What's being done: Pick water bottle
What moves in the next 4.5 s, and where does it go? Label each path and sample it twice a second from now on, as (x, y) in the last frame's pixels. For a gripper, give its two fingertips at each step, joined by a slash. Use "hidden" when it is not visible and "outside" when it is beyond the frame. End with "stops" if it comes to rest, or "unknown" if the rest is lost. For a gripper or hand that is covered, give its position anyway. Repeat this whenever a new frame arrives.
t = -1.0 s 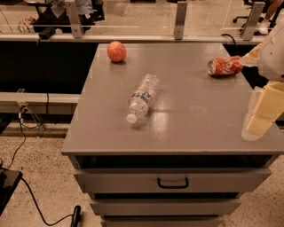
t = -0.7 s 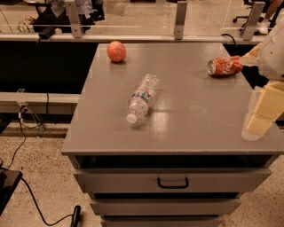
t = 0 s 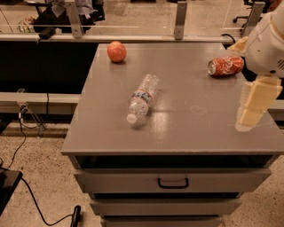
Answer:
clear plastic water bottle: (144, 97) (144, 97) (144, 97) (144, 97) (144, 97) (144, 97) (144, 97) (145, 99) (144, 98) (153, 90)
robot gripper with yellow fingers: (223, 52)/(241, 129) (191, 45)/(221, 116) (161, 48)/(201, 109) (147, 57)/(188, 113) (134, 67)/(175, 117) (127, 77)/(168, 124) (124, 87)/(160, 129) (130, 102)/(148, 123) (129, 104)/(145, 122) (136, 94)/(150, 114)

